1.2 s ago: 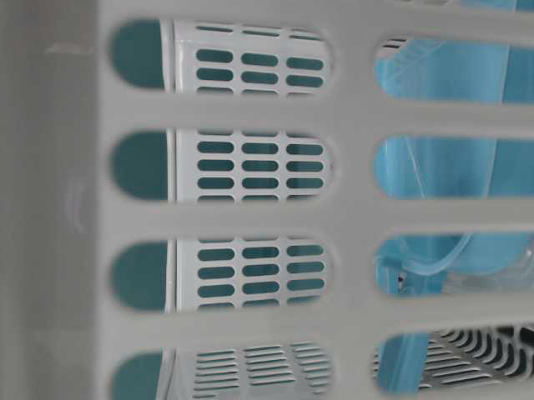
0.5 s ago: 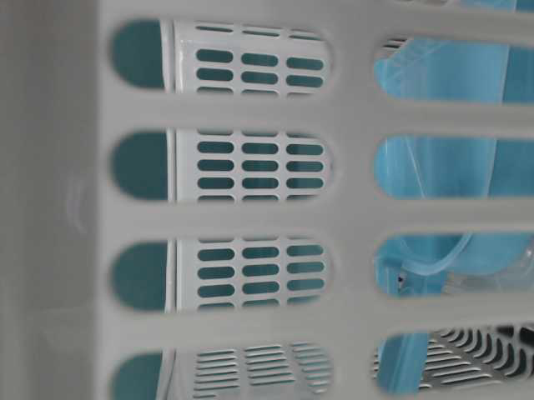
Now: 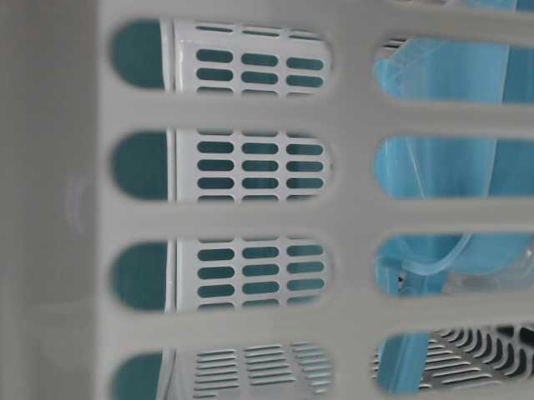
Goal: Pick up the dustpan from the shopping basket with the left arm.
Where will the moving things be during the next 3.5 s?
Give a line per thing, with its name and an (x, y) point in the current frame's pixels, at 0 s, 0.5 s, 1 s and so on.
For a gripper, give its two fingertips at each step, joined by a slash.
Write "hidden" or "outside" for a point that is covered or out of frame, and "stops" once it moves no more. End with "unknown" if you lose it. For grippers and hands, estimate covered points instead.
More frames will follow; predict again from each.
blue plastic dustpan: (464, 165) (464, 165) (464, 165) (446, 167) (350, 176) hidden hidden hidden
black robot gripper: outside outside (354, 293)/(431, 335) (386, 293)/(453, 335) (317, 301)/(323, 328) outside outside outside

